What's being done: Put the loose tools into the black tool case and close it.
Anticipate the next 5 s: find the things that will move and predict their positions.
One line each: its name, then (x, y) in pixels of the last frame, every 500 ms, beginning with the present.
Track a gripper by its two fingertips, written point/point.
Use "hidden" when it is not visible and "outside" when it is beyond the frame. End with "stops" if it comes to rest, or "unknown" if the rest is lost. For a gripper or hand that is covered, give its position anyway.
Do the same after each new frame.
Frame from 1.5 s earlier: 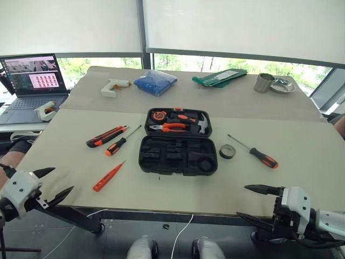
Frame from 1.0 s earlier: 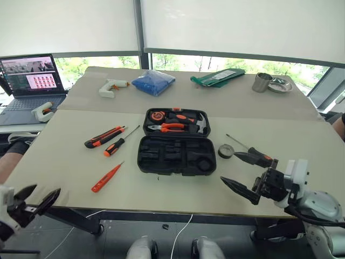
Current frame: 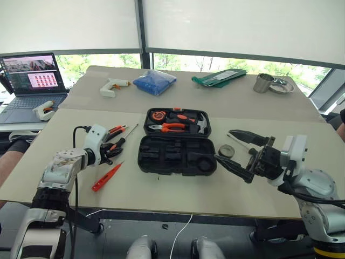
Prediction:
black and orange screwdriver: (119, 144) (142, 142) (165, 141) (173, 141) (170, 142) (172, 142) (173, 142) (173, 143) (169, 142) stops
left gripper: (116, 144)/(123, 149) (140, 142)/(144, 147) (164, 140)/(165, 144) (172, 138)/(172, 143) (170, 139)/(170, 144) (173, 138)/(173, 142) (176, 140)/(176, 142) (169, 140)/(170, 146) (129, 140)/(134, 163) (146, 146)/(151, 171) (146, 148)/(150, 174)
right gripper: (229, 131)/(214, 155) (235, 134)/(222, 159) (241, 138)/(230, 162) (242, 143)/(232, 168) (241, 145)/(230, 170) (240, 147)/(229, 172) (240, 147)/(227, 169) (253, 155)/(238, 174) (313, 191)/(289, 200) (285, 154)/(268, 165) (265, 155)/(259, 161)

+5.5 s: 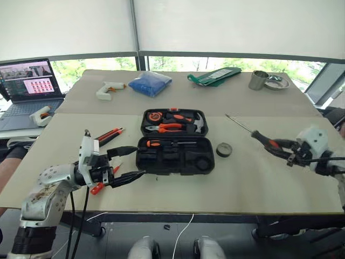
black and orange screwdriver: (259, 137) (200, 145) (192, 145) (189, 146) (189, 147) (186, 148) (186, 148) stops
orange voltage tester pen: (108, 177) (108, 177) (108, 177) (108, 177) (108, 177) (108, 177) (108, 177) (108, 177) (108, 177) (107, 176) (139, 150)
left gripper: (140, 148)/(146, 172) (134, 151)/(142, 172) (132, 152)/(142, 172) (133, 152)/(142, 173) (131, 153)/(141, 173) (133, 150)/(145, 169) (100, 151)/(116, 165) (45, 181)/(67, 190) (80, 175)/(97, 187) (101, 176)/(107, 180) (133, 148)/(136, 155)
right gripper: (270, 140)/(264, 147) (210, 142)/(209, 150) (200, 141)/(200, 149) (197, 143)/(197, 151) (183, 133)/(184, 140) (178, 141)/(178, 145) (186, 133)/(180, 146) (215, 150)/(209, 173) (209, 147)/(206, 178) (206, 145)/(205, 179) (223, 140)/(217, 168)

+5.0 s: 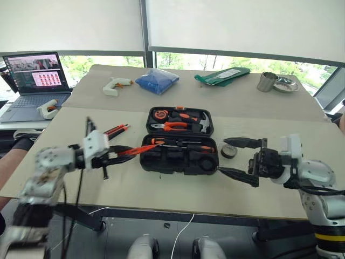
orange voltage tester pen: (139, 150) (165, 147) (164, 149) stops
left gripper: (133, 148)/(136, 155) (160, 143)/(160, 149) (160, 146)/(159, 152) (158, 146)/(157, 153) (157, 145)/(156, 153) (164, 147)/(164, 151) (166, 147)/(166, 150) (134, 152)/(140, 156) (78, 161)/(96, 166) (51, 166)/(73, 167) (103, 129)/(113, 133)
right gripper: (223, 140)/(217, 168) (231, 142)/(222, 167) (231, 143)/(222, 167) (230, 143)/(221, 168) (229, 147)/(221, 172) (228, 149)/(221, 175) (228, 150)/(222, 175) (228, 148)/(220, 172) (227, 144)/(218, 167) (224, 140)/(214, 163) (219, 135)/(207, 158)

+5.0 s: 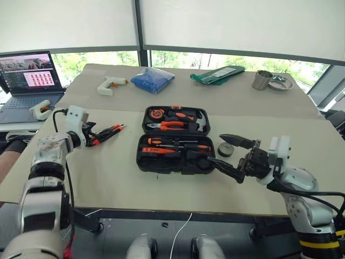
orange and black utility knife: (105, 135) (106, 135) (131, 144) (161, 154) (174, 159) (174, 163) (174, 165) stops
left gripper: (103, 129)/(113, 133) (106, 133)/(114, 137) (128, 140)/(133, 146) (156, 150)/(156, 158) (169, 155)/(168, 163) (169, 156)/(168, 166) (171, 144)/(169, 158) (180, 159)/(179, 162) (178, 158)/(178, 161) (171, 138)/(172, 156) (140, 142)/(146, 165)
right gripper: (219, 135)/(207, 158) (222, 138)/(209, 160) (224, 140)/(211, 161) (225, 142)/(213, 164) (228, 147)/(218, 170) (233, 147)/(223, 170) (234, 148)/(224, 172) (234, 147)/(225, 170) (234, 149)/(224, 171) (269, 155)/(252, 170) (251, 149)/(240, 169)

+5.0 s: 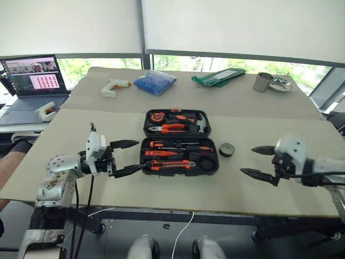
black and orange screwdriver: (170, 144) (170, 144) (170, 144) (170, 144) (170, 144) (170, 144) (170, 149) (169, 154) (167, 166) stops
black and orange screwdriver: (192, 149) (192, 149) (192, 149) (192, 149) (192, 149) (192, 149) (192, 154) (193, 160) (191, 175) stops
orange voltage tester pen: (163, 153) (163, 153) (163, 153) (163, 153) (163, 153) (163, 153) (163, 159) (162, 166) (156, 178) stops
orange and black utility knife: (173, 166) (173, 166) (173, 166) (173, 166) (173, 166) (173, 166) (173, 173) (172, 179) (165, 194) stops
roll of black tape: (227, 151) (229, 149) (230, 151) (211, 159) (206, 163) (207, 163) (209, 170) (211, 176) (206, 197) stops
black tool case: (179, 144) (179, 144) (179, 144) (179, 144) (179, 144) (179, 144) (179, 148) (179, 153) (175, 168) stops
left gripper: (140, 142)/(146, 165) (150, 146)/(155, 172) (151, 148)/(157, 173) (152, 152)/(157, 178) (151, 152)/(156, 177) (135, 144)/(142, 154) (141, 145)/(144, 152) (147, 147)/(147, 151) (143, 155)/(143, 160) (123, 139)/(134, 147) (150, 144)/(150, 149)
right gripper: (251, 149)/(240, 169) (229, 149)/(223, 165) (227, 152)/(224, 156) (208, 160)/(204, 166) (206, 162)/(204, 169) (216, 144)/(213, 152) (213, 146)/(212, 152) (211, 148)/(211, 153) (211, 165)/(211, 169) (234, 149)/(223, 156) (206, 148)/(205, 153)

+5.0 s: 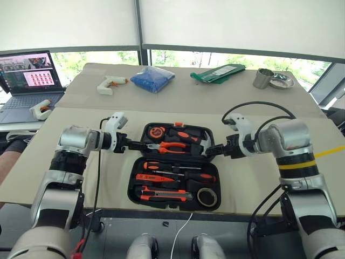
black tool case: (175, 168) (176, 166) (177, 163) (179, 165) (181, 168) (181, 168) (174, 152) (176, 149) (172, 149) stops
left gripper: (150, 144)/(150, 149) (148, 141)/(148, 145) (143, 139)/(144, 143) (136, 140)/(139, 146) (130, 140)/(134, 148) (146, 142)/(146, 147) (140, 145)/(140, 149) (141, 121)/(141, 123) (180, 144)/(180, 147) stops
right gripper: (206, 148)/(205, 153) (211, 146)/(209, 150) (216, 150)/(214, 156) (224, 162)/(221, 170) (233, 174)/(228, 183) (206, 187)/(202, 193) (195, 166)/(194, 169) (206, 170)/(205, 172) (201, 170)/(199, 172) (190, 166)/(189, 168) (185, 168)/(184, 170)

